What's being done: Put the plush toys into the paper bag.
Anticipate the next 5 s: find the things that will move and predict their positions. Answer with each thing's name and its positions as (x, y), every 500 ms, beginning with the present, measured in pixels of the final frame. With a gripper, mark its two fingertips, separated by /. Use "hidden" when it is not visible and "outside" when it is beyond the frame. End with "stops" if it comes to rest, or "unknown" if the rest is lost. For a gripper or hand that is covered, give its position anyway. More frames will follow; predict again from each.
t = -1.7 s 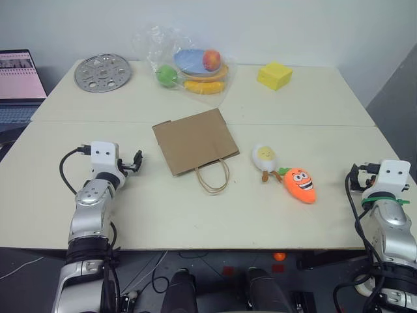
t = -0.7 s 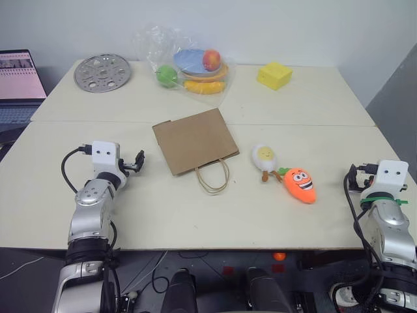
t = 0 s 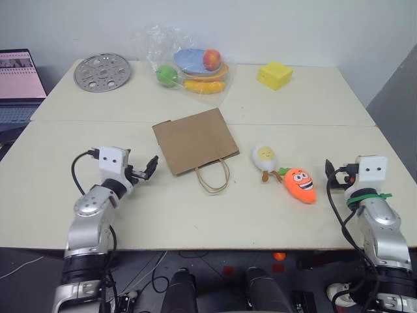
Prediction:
brown paper bag: (196, 142) (196, 142) (196, 142) (196, 141) (197, 140) (200, 142) (202, 145) (199, 133) stops
left gripper: (128, 150)/(158, 156) (161, 163)/(180, 168) (194, 176)/(202, 180) (221, 177)/(221, 180) (217, 141)/(217, 144) (224, 133)/(224, 135) (209, 96)/(210, 98) (188, 35)/(190, 38) (190, 48)/(191, 50) (201, 79)/(202, 82) (207, 86)/(208, 88)
right gripper: (326, 159)/(360, 158) (301, 169)/(330, 161) (275, 180)/(300, 164) (254, 187)/(276, 166) (244, 182)/(264, 161) (211, 164)/(229, 150) (211, 166)/(228, 149) (215, 167)/(231, 152) (220, 166)/(237, 152) (258, 173)/(281, 161) (293, 185)/(320, 176)

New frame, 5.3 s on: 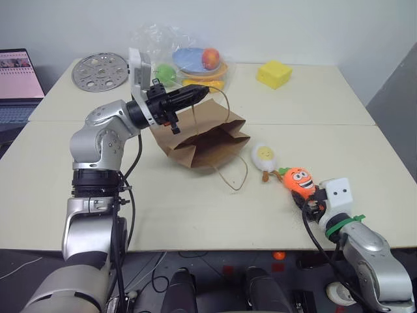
orange carrot plush: (298, 184) (310, 168) (263, 155) (221, 147) (204, 144) (204, 146) (207, 146) (207, 146) (206, 146) (202, 143) (194, 139)
white egg plush: (265, 160) (263, 160) (264, 160) (265, 160) (264, 160) (263, 160) (269, 158) (268, 153) (235, 154) (222, 141) (212, 135)
left gripper: (208, 87)/(209, 90) (207, 92)/(208, 95) (211, 94)/(212, 97) (216, 96)/(216, 98) (218, 97)/(219, 99) (219, 97)/(220, 100) (220, 97)/(221, 100) (220, 97)/(221, 100) (222, 98)/(222, 101) stops
right gripper: (292, 192)/(315, 186) (311, 177)/(323, 171) (264, 162)/(275, 156) (222, 151)/(231, 143) (220, 156)/(237, 141) (259, 168)/(285, 158) (260, 169)/(274, 165) (270, 162)/(277, 160) (239, 164)/(245, 158) (221, 146)/(226, 142) (204, 138)/(211, 131)

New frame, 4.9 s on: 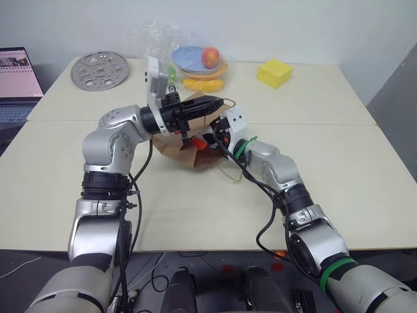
brown paper bag: (197, 131) (197, 133) (197, 134) (196, 134) (199, 133) (205, 130) (206, 134) (204, 134) (202, 134) (205, 133) (208, 133)
orange carrot plush: (194, 138) (195, 140) (196, 141) (195, 142) (198, 140) (210, 136) (208, 136) (205, 136) (203, 135) (207, 134) (210, 134)
white egg plush: (211, 135) (214, 136) (216, 136) (214, 137) (217, 133) (221, 117) (213, 116) (207, 117) (205, 117) (208, 117) (212, 117)
left gripper: (223, 99)/(224, 102) (224, 99)/(224, 102) (225, 99)/(225, 102) (223, 99)/(223, 102) (223, 97)/(223, 100) (219, 87)/(220, 90) (212, 95)/(213, 97) (195, 98)/(199, 102) (164, 108)/(183, 125) (184, 143)/(209, 158) (197, 133)/(223, 148)
right gripper: (203, 136)/(209, 132) (209, 143)/(220, 130) (216, 156)/(230, 137) (223, 186)/(241, 166) (233, 171)/(239, 163) (238, 122)/(241, 118) (230, 111)/(232, 108) (216, 119)/(229, 107) (227, 126)/(249, 103) (226, 145)/(244, 120) (231, 142)/(251, 115)

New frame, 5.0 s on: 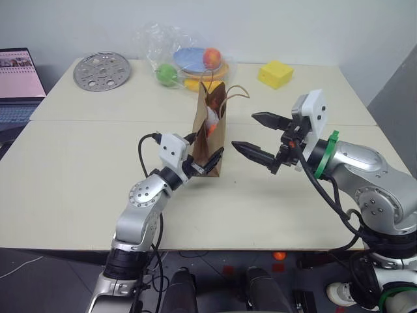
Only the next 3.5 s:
brown paper bag: (208, 133) (212, 131) (217, 138) (229, 147) (239, 155) (240, 162) (236, 162) (236, 161)
white egg plush: (212, 117) (216, 115) hidden hidden hidden hidden hidden (248, 154)
left gripper: (197, 133)/(223, 148) (199, 136)/(203, 138) (192, 128)/(196, 131) (200, 132)/(204, 135) (208, 140)/(212, 144) (206, 139)/(210, 146) (189, 131)/(194, 147) (150, 111)/(154, 130)
right gripper: (231, 142)/(251, 115) (238, 140)/(259, 114) (274, 130)/(292, 102) (287, 137)/(303, 110) (286, 153)/(300, 127) (289, 154)/(303, 129) (294, 153)/(309, 128) (309, 154)/(324, 129)

